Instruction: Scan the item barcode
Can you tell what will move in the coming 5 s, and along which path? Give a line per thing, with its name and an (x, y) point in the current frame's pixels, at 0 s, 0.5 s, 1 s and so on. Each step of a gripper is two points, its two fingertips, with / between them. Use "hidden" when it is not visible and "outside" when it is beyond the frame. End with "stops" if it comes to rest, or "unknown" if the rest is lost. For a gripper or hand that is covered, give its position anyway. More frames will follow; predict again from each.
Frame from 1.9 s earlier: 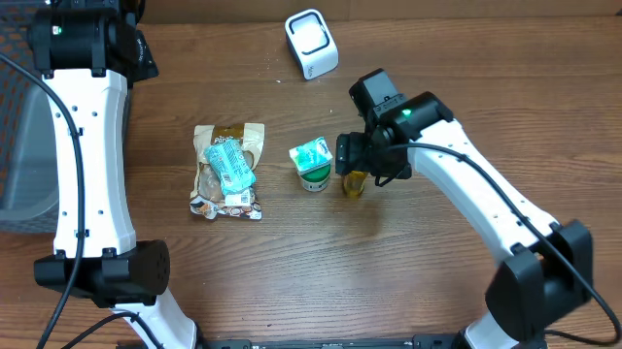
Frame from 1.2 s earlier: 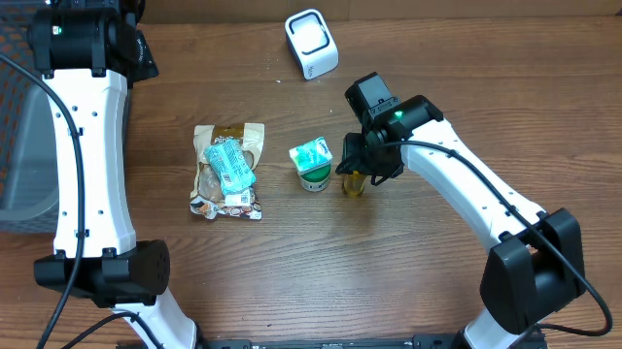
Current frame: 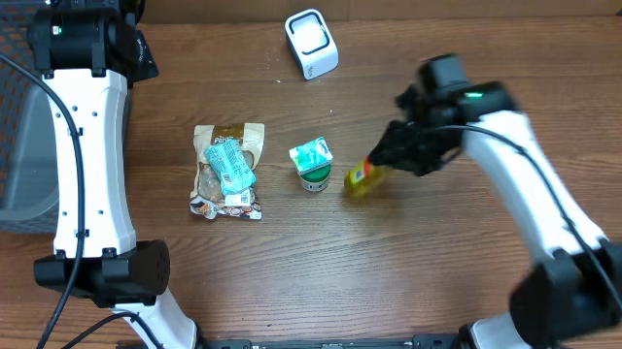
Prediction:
yellow bottle with silver cap: (371, 171) (374, 167) (371, 167) (368, 168) (367, 174) (368, 178) (386, 143) (383, 61) (345, 26) hidden (335, 18)
robot's right gripper: (375, 160)/(386, 163) (393, 159)/(398, 161) (391, 162)/(394, 163) (391, 161)/(393, 162) (392, 165)/(393, 167) (392, 173)/(394, 173) (400, 143)/(407, 140) (390, 65)/(405, 62) (330, 39)/(343, 30) (327, 62)/(337, 52) (325, 38)/(336, 28)

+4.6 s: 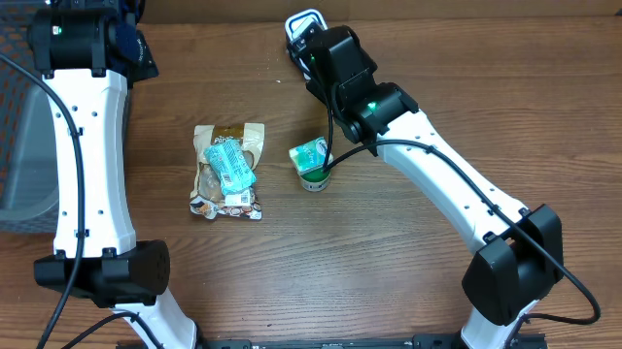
yellow bottle with silver cap: hidden (334, 19) (326, 22) (318, 24) (329, 16) hidden (482, 121) (474, 137) (468, 147) stops
robot's right gripper: (328, 62)/(338, 53) (324, 33)/(335, 23) (316, 41)/(324, 31) (311, 41)/(319, 32) (329, 25)/(340, 17) (442, 82)/(457, 80) (482, 111)/(495, 116) (469, 135)/(481, 140) (457, 136)/(486, 148) (466, 100)/(496, 113) (344, 119)/(391, 126)

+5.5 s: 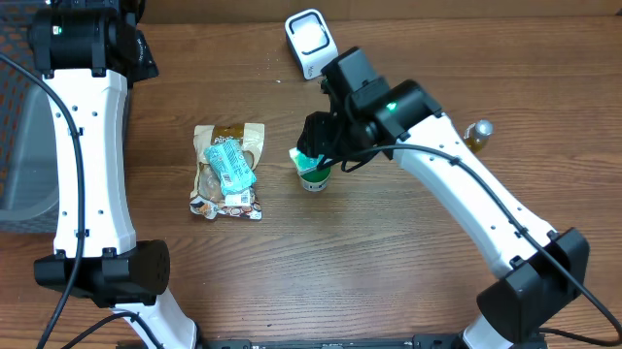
small teal tissue pack: (311, 155) (311, 155) (311, 155) (311, 155) (311, 155) (311, 155) (312, 158) (318, 170) (333, 197) (337, 217) (340, 225)
robot's right gripper: (302, 149)/(327, 152) (304, 159)/(330, 174) (300, 146)/(323, 164) (299, 151)/(318, 166) (306, 160)/(320, 175) (310, 165)/(318, 174) (315, 169)/(315, 169) (323, 176)/(323, 176) (337, 198)/(337, 198) (343, 222)/(343, 222) (345, 228)/(345, 228)

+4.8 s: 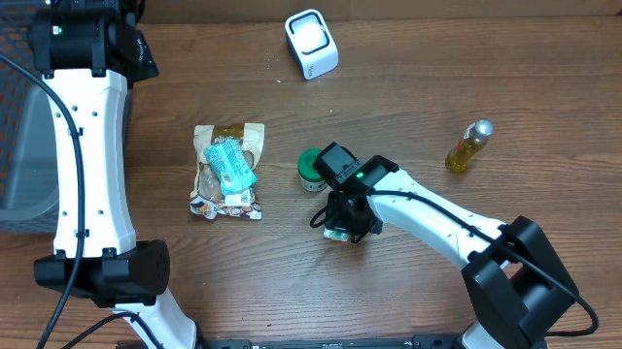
jar with green lid: (314, 170) (314, 170) (314, 170) (314, 170) (314, 170) (314, 170) (308, 164) (303, 160) stops
robot's right gripper: (345, 228)/(345, 228) (345, 228)/(345, 228) (331, 226)/(361, 231) (305, 191)/(341, 193) (305, 188)/(336, 188) (298, 184)/(325, 184) (294, 168)/(319, 168) (311, 192)/(337, 192) (322, 209)/(347, 211) (345, 231)/(353, 232) (343, 222)/(346, 223)

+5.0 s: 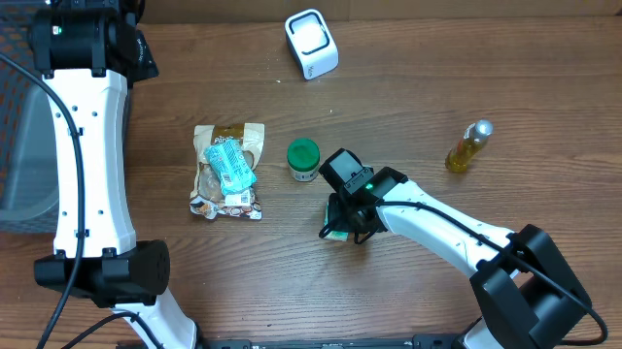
robot's right gripper: (343, 222)/(346, 223) (336, 213)/(340, 213) (320, 216)/(334, 214) (320, 230)/(336, 226) (313, 207)/(333, 202) (321, 216)/(340, 210) (325, 220)/(341, 216) (328, 221)/(338, 218) (329, 222)/(341, 218) (331, 218)/(345, 214) (337, 222)/(338, 222)

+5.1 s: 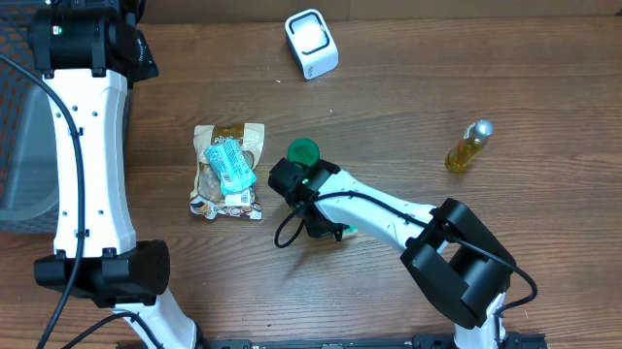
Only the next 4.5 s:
small teal tissue pack: (341, 218) (336, 195) (311, 207) (314, 216) (319, 218) stops
robot's right gripper: (338, 223)/(338, 223) (330, 194)/(330, 194) (313, 208)/(313, 208) (318, 218)/(318, 218) (322, 219)/(322, 219) (321, 218)/(335, 221) (314, 195)/(344, 195) (308, 221)/(339, 216) (322, 222)/(330, 221) (317, 217)/(329, 215)

